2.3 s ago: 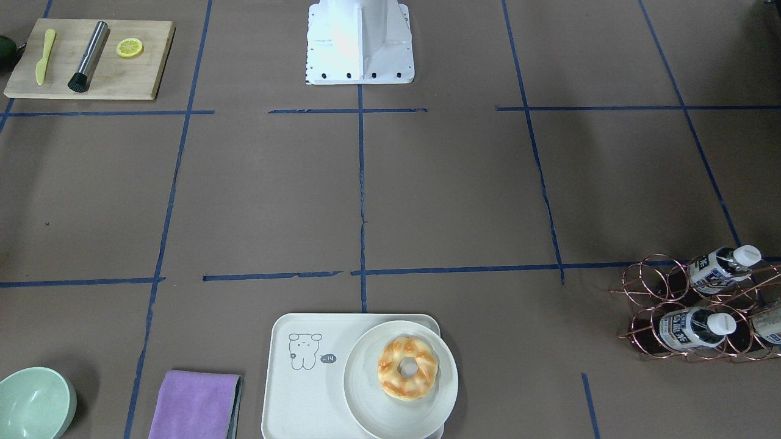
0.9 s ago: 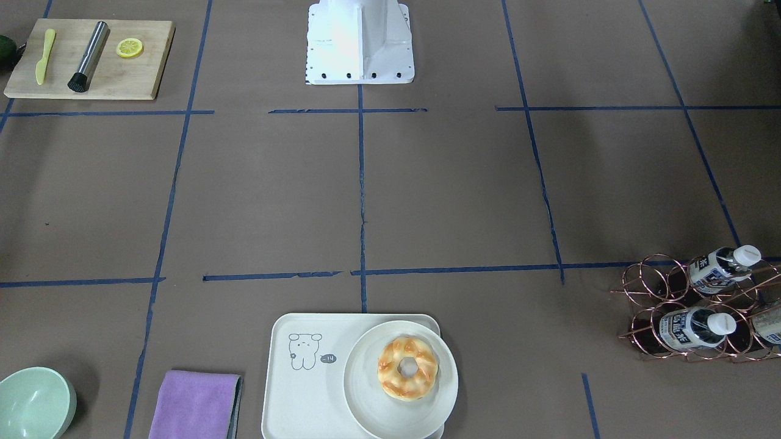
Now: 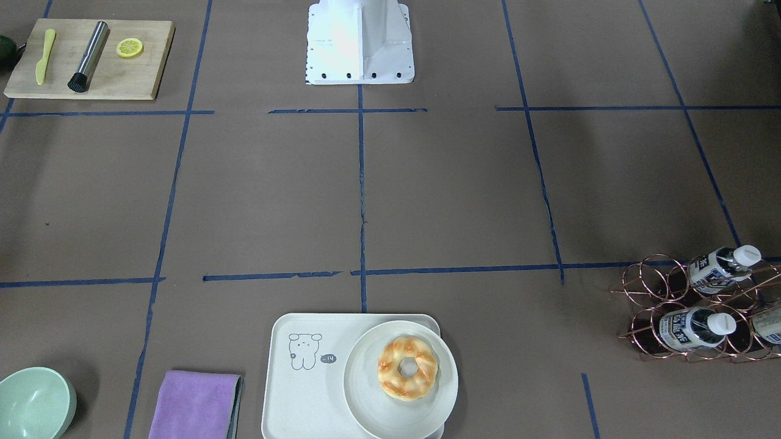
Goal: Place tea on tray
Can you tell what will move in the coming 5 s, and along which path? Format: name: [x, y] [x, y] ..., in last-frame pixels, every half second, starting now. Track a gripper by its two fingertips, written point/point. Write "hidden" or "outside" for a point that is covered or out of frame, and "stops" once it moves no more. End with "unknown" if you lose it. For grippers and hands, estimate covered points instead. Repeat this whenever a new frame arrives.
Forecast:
robot's left gripper: outside outside outside outside outside outside outside/[778, 184] outside/[762, 202] outside/[743, 221] [773, 242]/[720, 241] [769, 255]/[721, 255]

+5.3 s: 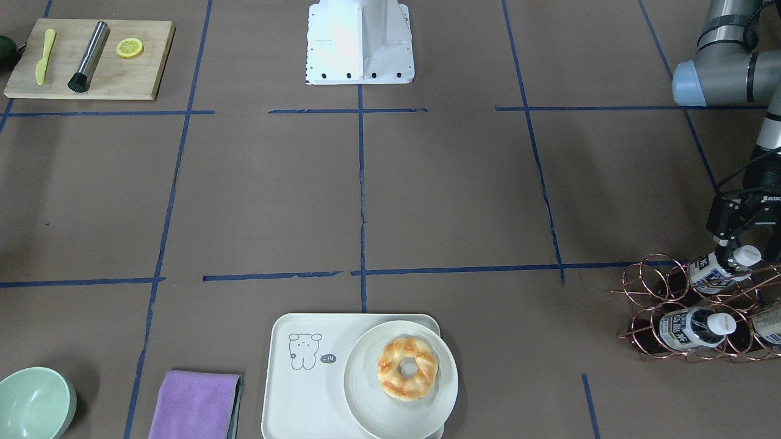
dark tea bottle with white cap: [707, 273] [707, 273] [707, 270] [720, 246] [733, 221] [726, 197] [619, 180] [511, 163] [461, 171] [418, 182] [375, 193]
robot's left gripper: [768, 259]/[721, 259] [761, 263]/[726, 262] [755, 261]/[735, 261] outside outside outside [724, 140]/[704, 138] [558, 140]/[537, 139] [438, 147]/[418, 147] [390, 166]/[370, 167] [380, 174]/[361, 175]

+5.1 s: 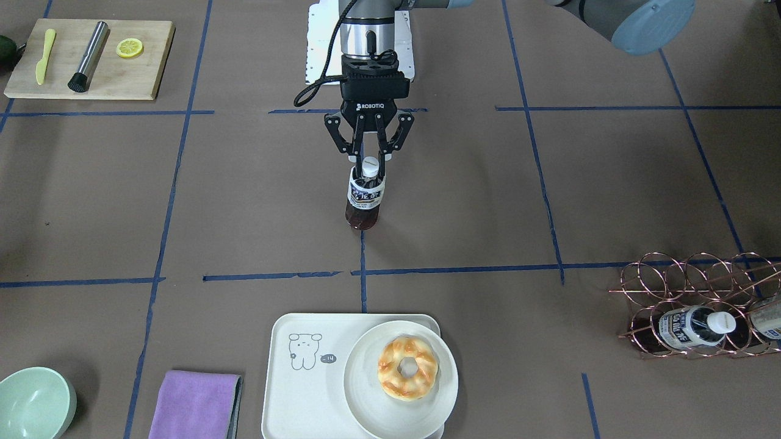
robot's left gripper: [379, 174]/[360, 176] [392, 165]/[343, 168] [397, 140]/[341, 138] [492, 136]/[435, 132] [604, 136]/[546, 135] [717, 124]/[656, 123] [775, 119]/[713, 114] outside/[754, 106] outside/[762, 105] stops
robot's right gripper: outside outside outside outside [72, 140]/[13, 152] [221, 116]/[166, 125] [318, 98]/[263, 103] [375, 116]/[323, 117] [382, 146]/[330, 145] [381, 169]/[331, 168] [375, 175]/[333, 174]

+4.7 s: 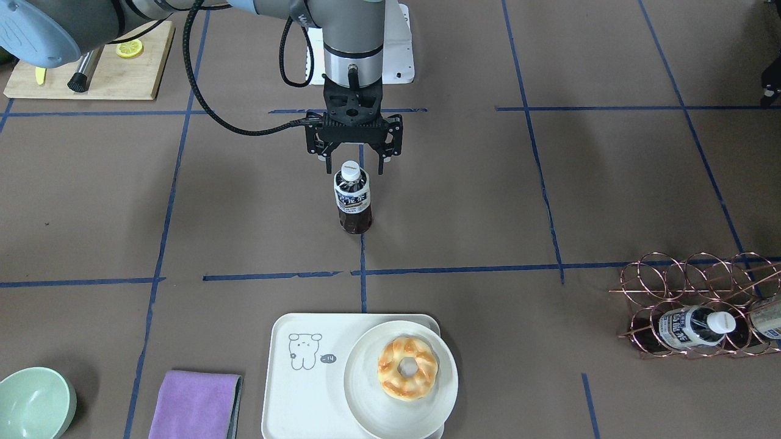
dark tea bottle with white cap: [353, 199] [353, 199] [343, 211] [332, 224] [321, 238] [306, 307] [299, 347] [298, 354] [298, 362] stops
robot's right gripper: [379, 171]/[331, 171] [372, 177]/[334, 176] [369, 179]/[337, 178] [361, 177]/[343, 176] [337, 200]/[315, 200] [308, 292]/[284, 291] [284, 345]/[260, 345] [281, 359]/[258, 359] [288, 362]/[265, 362] [295, 358]/[272, 359] [306, 355]/[262, 358]

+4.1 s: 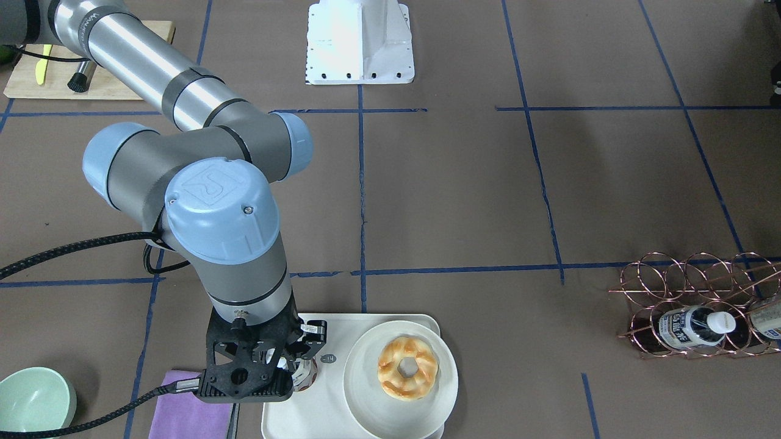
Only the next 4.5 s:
robot's left gripper: outside/[773, 105] outside/[773, 105] outside/[773, 106] outside/[774, 107] outside/[776, 105] outside stops
robot's right gripper: [290, 361]/[267, 362] [295, 358]/[273, 358] [312, 354]/[256, 357] [312, 310]/[245, 316] [189, 196]/[127, 204] [45, 162]/outside outside outside outside outside

